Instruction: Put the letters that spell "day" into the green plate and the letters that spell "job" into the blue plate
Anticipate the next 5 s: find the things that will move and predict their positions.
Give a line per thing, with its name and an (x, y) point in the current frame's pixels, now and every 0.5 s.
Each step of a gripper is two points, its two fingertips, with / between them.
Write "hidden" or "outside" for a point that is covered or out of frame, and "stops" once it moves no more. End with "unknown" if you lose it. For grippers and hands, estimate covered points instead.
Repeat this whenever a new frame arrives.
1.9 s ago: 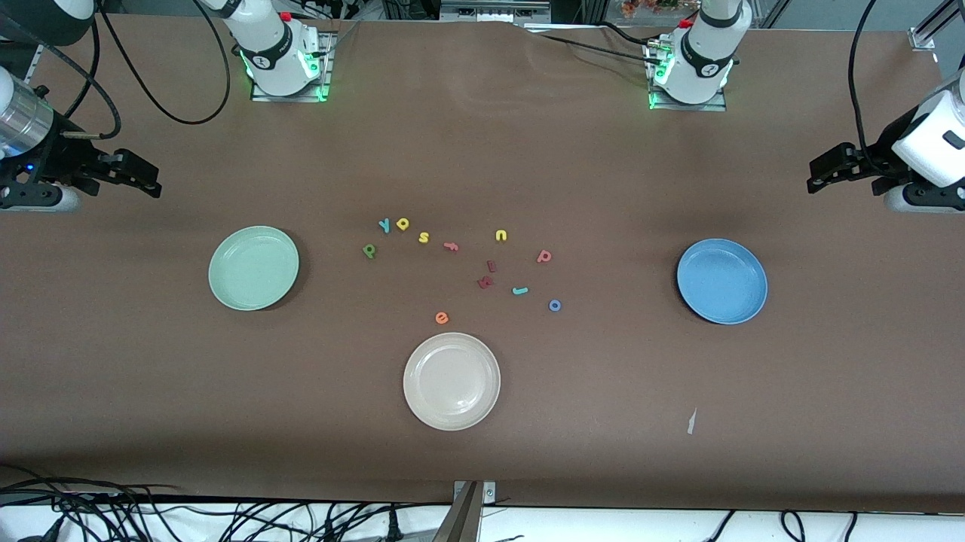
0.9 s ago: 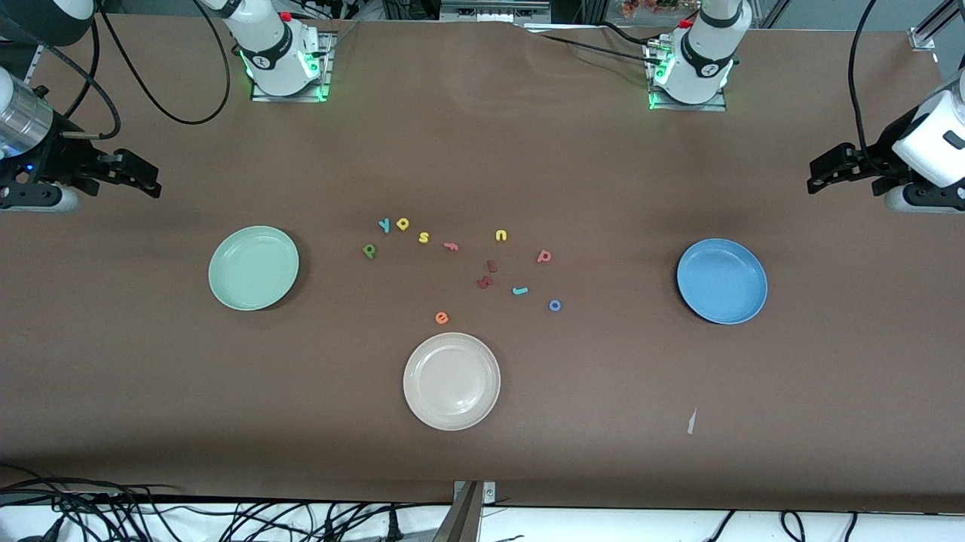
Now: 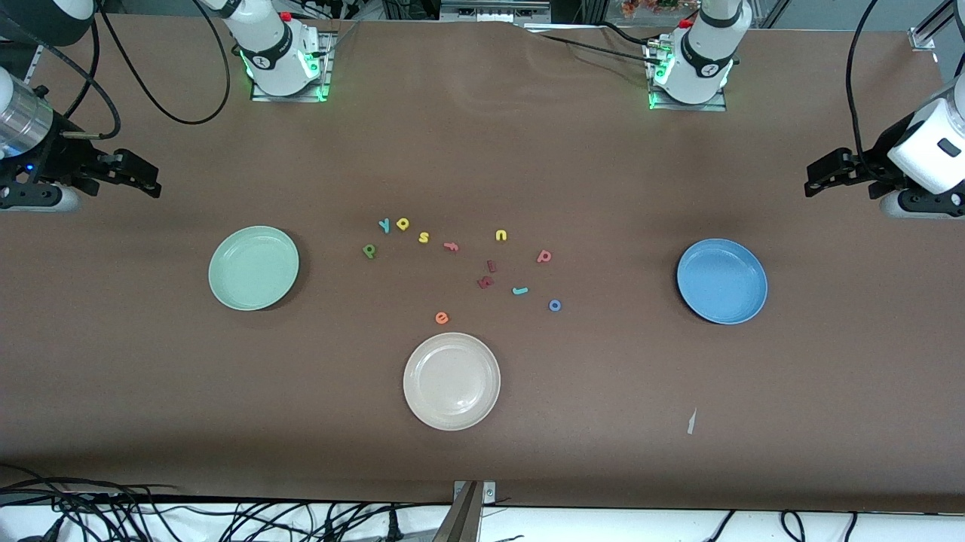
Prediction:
robot's left gripper: (808, 190)/(868, 192) (808, 191)/(868, 192) (807, 191)/(867, 193) (798, 202)/(856, 204) (730, 241)/(778, 246) (629, 265)/(672, 278) (554, 254)/(592, 269) (532, 249)/(565, 265) (536, 254)/(563, 267) (539, 258)/(551, 263) (547, 263)/(557, 268)
robot's right gripper: (100, 191)/(156, 193) (100, 191)/(157, 193) (111, 184)/(167, 185) (140, 160)/(195, 157) (170, 154)/(225, 147) (170, 174)/(225, 166) (218, 193)/(267, 184) (262, 212)/(308, 215) (318, 218)/(354, 232) (354, 225)/(384, 241) (360, 234)/(386, 248)

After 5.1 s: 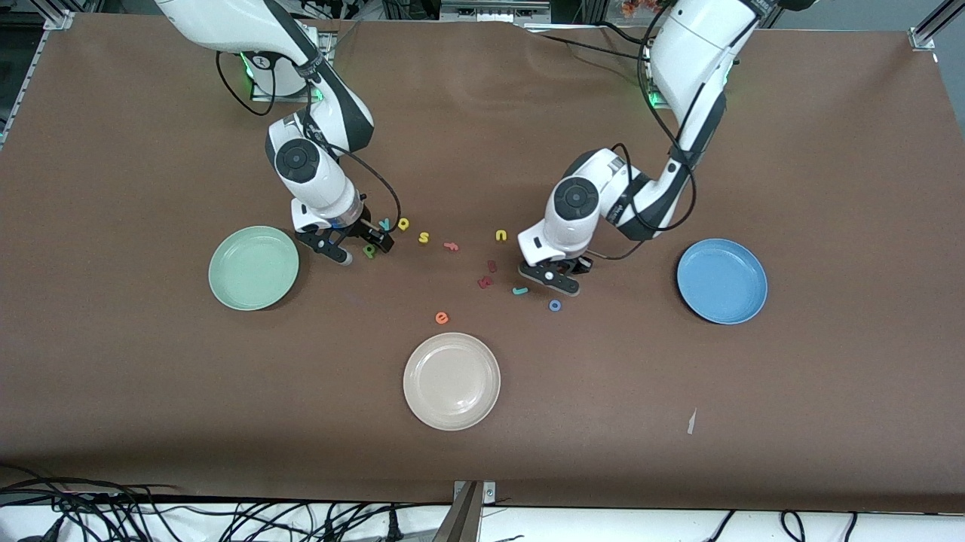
green letter d: (369, 250) (369, 250) hidden hidden hidden hidden hidden hidden (262, 260) stops
robot's left gripper: (551, 265)/(562, 269) (625, 278)/(637, 282) (698, 280)/(709, 285) (703, 289)/(729, 301) (632, 292)/(672, 305) (556, 302)/(595, 307) (541, 308)/(577, 309) (547, 309)/(567, 309) (552, 311)/(563, 311) (613, 317)/(625, 319) (699, 304)/(711, 308)
robot's right gripper: (360, 235)/(385, 249) (358, 242)/(381, 254) (356, 252)/(366, 257) (359, 255)/(362, 256) (319, 257)/(322, 259) (245, 260)/(250, 261) (236, 253)/(267, 260) (289, 231)/(323, 248) (351, 214)/(376, 238) (376, 207)/(396, 233) (374, 213)/(390, 235)

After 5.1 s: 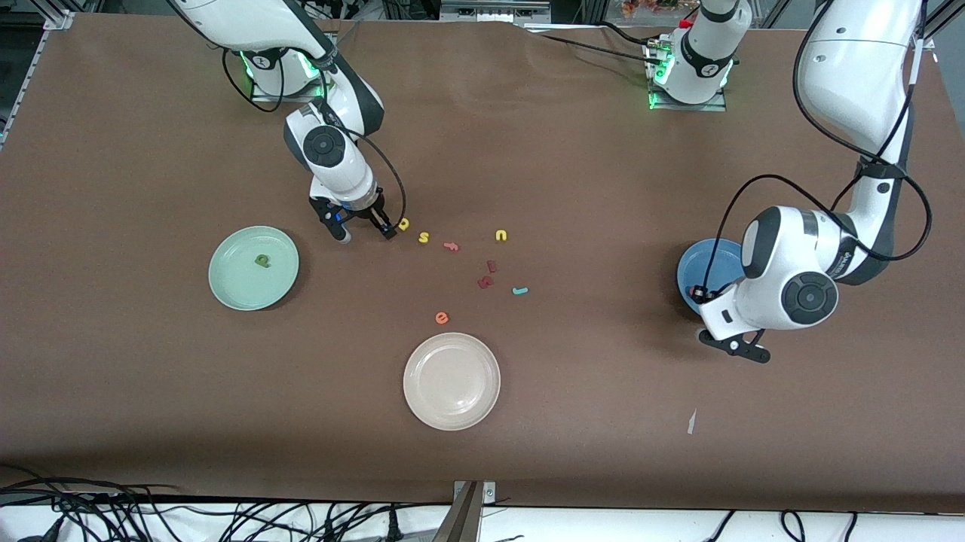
robot's left gripper: (705, 302)/(717, 306) (708, 296)/(723, 300) (687, 290)/(729, 299) (600, 288)/(642, 288) (533, 293)/(572, 282) (506, 295)/(542, 280) (506, 294)/(538, 280) (510, 293)/(533, 283) (512, 292)/(530, 285) stops
robot's right gripper: (376, 215)/(390, 234) (377, 224)/(385, 234) (331, 238)/(341, 247) (260, 247)/(275, 255) (256, 235)/(291, 254) (323, 213)/(349, 240) (372, 203)/(381, 238) (391, 205)/(392, 239) (400, 207)/(398, 239) (404, 214)/(403, 235) (400, 224)/(402, 236)

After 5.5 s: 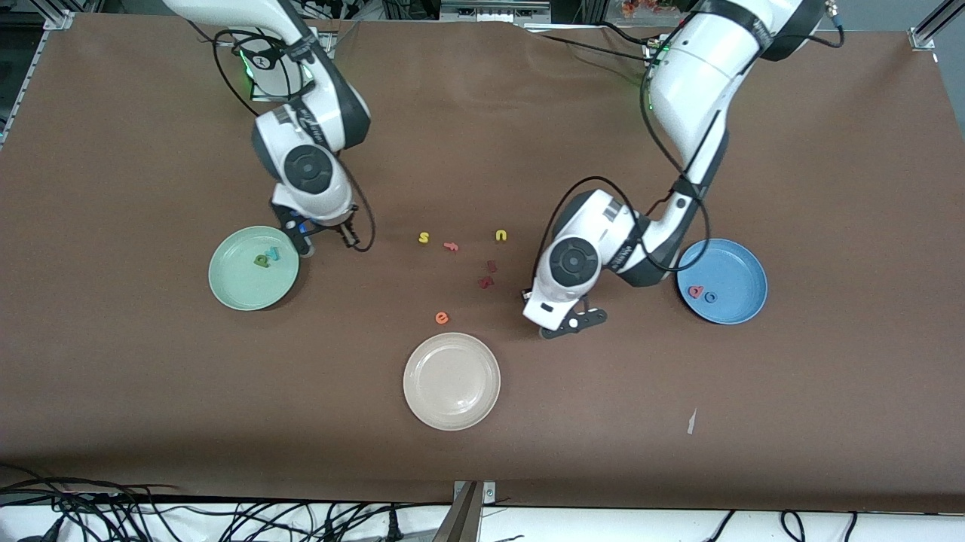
robot's left gripper: (545, 295)/(559, 291) (623, 297)/(639, 297) (695, 293)/(711, 295) (718, 288)/(745, 292) (756, 276)/(805, 279) (783, 261)/(838, 260) (801, 221)/(862, 222) (822, 197)/(881, 195) stops
robot's right gripper: (339, 222)/(346, 233) (255, 232)/(265, 241) (231, 233)/(251, 249) (216, 230)/(251, 250) (176, 203)/(220, 210) (112, 187)/(166, 186) (117, 206)/(178, 196) (35, 201)/(103, 198) (47, 215)/(110, 210) (49, 194)/(110, 189) (62, 180)/(124, 174)

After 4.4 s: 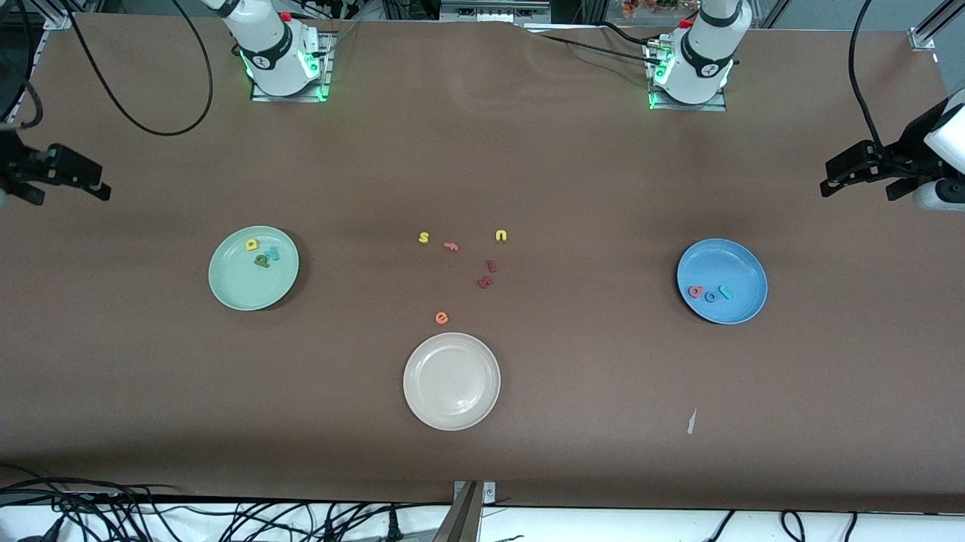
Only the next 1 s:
robot's right gripper: (46, 200)/(107, 196) (62, 179)/(124, 173) (67, 186)/(127, 181)

